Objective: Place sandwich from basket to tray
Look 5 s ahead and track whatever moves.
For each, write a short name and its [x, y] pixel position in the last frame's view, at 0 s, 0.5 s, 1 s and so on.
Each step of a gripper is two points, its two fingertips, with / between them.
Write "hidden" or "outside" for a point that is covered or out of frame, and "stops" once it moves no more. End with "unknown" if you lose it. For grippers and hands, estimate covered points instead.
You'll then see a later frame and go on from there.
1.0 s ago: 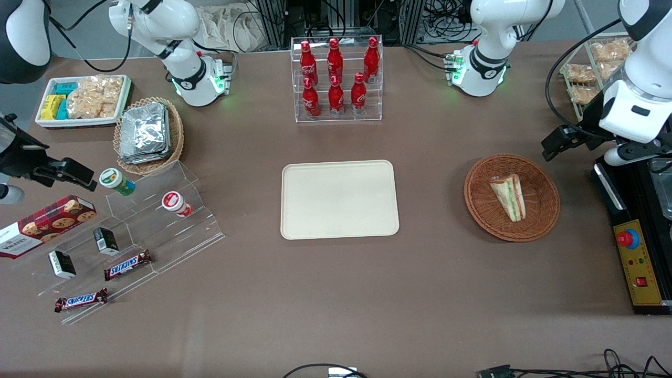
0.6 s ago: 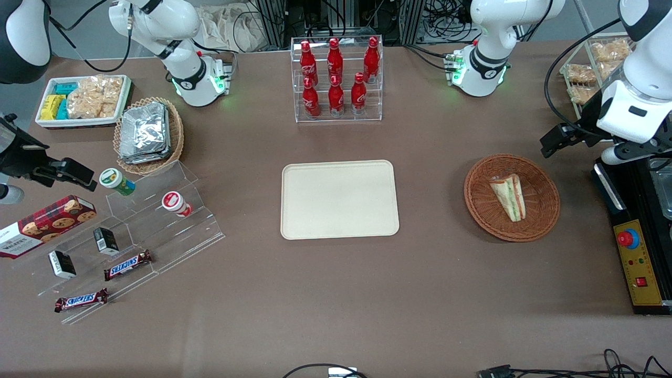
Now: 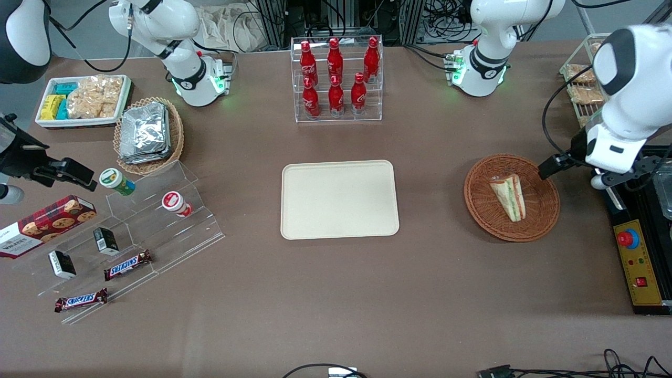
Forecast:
wrapped triangular sandwich: [509, 196] [509, 196] [509, 196] [509, 196] [512, 195] [518, 192] [528, 185] [559, 155] [501, 153] [427, 163] [398, 176]
gripper: [542, 177]/[573, 164] [518, 189]/[544, 178] [511, 195]/[535, 185] [504, 200]/[527, 190] [501, 202]/[519, 194] [505, 201]/[514, 197] [526, 188]/[532, 186] [557, 158]/[565, 156] [504, 153]/[512, 150] [407, 147]/[414, 146] [385, 177]/[392, 177]

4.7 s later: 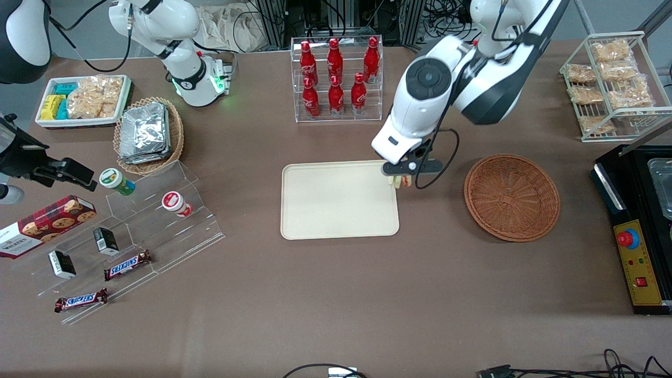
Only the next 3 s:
wrapped triangular sandwich: [401, 171] [395, 181] [389, 191] [384, 200] stops
gripper: [394, 161]/[401, 161] [383, 187]/[389, 187] [381, 196]/[387, 195] [379, 196]/[388, 196] [370, 196]/[397, 194] [369, 199]/[396, 196] [380, 198]/[411, 193]

